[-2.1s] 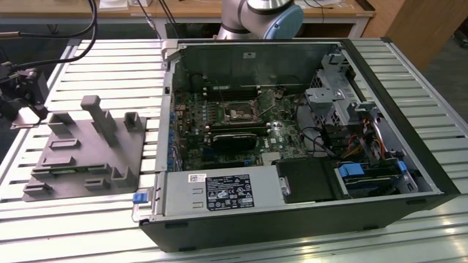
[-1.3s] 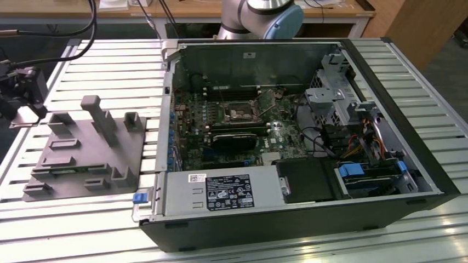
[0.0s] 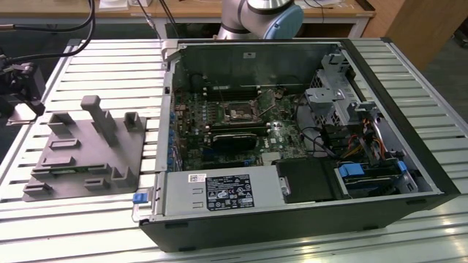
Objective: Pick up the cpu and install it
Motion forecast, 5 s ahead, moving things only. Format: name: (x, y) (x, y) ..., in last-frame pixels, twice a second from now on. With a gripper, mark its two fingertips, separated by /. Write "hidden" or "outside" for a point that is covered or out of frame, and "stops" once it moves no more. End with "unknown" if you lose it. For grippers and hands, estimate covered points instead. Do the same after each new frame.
silver square CPU: (22, 114) (21, 114) (20, 113) (19, 112) (19, 111) (18, 111) (18, 110) (17, 109) stops

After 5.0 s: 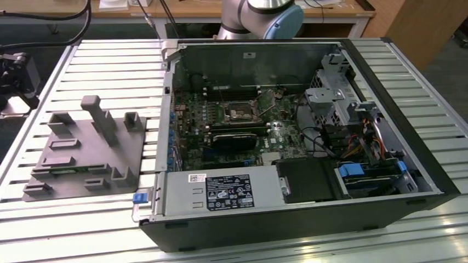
silver square CPU: (15, 107) (14, 106) (13, 105) (12, 104) (11, 103) (9, 101) (7, 98) (4, 95) (3, 93) (1, 91) (0, 89)
gripper: (39, 116)/(13, 117) (38, 115)/(12, 117) (38, 114)/(11, 116) (37, 113)/(10, 115) (36, 112)/(9, 114) (34, 110)/(7, 112) (31, 107)/(4, 109) (29, 105)/(1, 106) (28, 103)/outside (26, 101)/outside (24, 99)/outside

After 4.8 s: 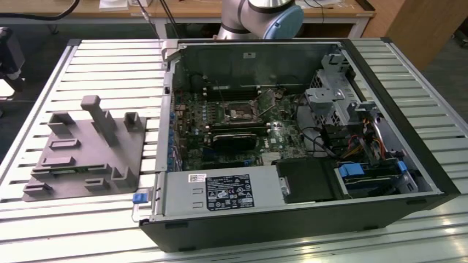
gripper: (25, 100)/outside (24, 98)/outside (22, 97)/outside (21, 96)/outside (20, 95)/outside (19, 93)/outside (17, 91)/outside (16, 90)/outside (14, 88)/outside (10, 83)/outside (11, 82)/outside

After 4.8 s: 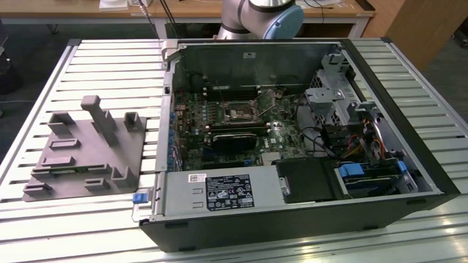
gripper: (10, 82)/outside (13, 82)/outside (15, 82)/outside (16, 82)/outside (17, 81)/outside (19, 81)/outside (20, 81)/outside (22, 81)/outside (24, 81)/outside (27, 81)/outside (29, 81)/outside

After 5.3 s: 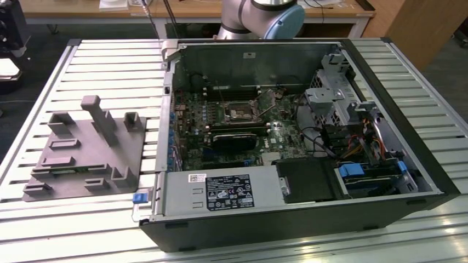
silver square CPU: (5, 69) (7, 69) (8, 69) (10, 69) (11, 69) (12, 69) (14, 69) (15, 69) (17, 69) stops
gripper: (30, 81)/outside (31, 81)/(0, 82) (33, 81)/(2, 82) (34, 81)/(3, 82) (35, 81)/(5, 82) (37, 81)/(6, 82) (38, 80)/(7, 82) (39, 80)/(9, 82) (41, 80)/(10, 82) (43, 80)/(12, 82) (45, 80)/(15, 82)

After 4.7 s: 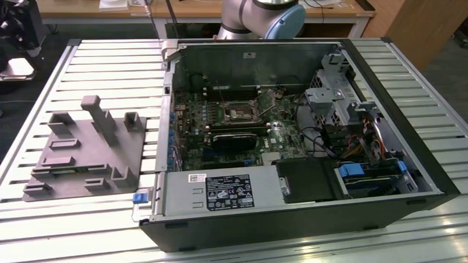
silver square CPU: (18, 69) (20, 69) (22, 69) (24, 69) (26, 69) (27, 69) (29, 69) (30, 69) (32, 69) (34, 69) (37, 69)
gripper: (44, 80)/(13, 82) (46, 80)/(16, 82) (48, 80)/(18, 82) (50, 80)/(20, 81) (52, 80)/(21, 81) (53, 80)/(23, 81) (55, 80)/(24, 81) (56, 80)/(26, 81) (58, 80)/(28, 81) (60, 79)/(30, 81) (62, 79)/(32, 81)

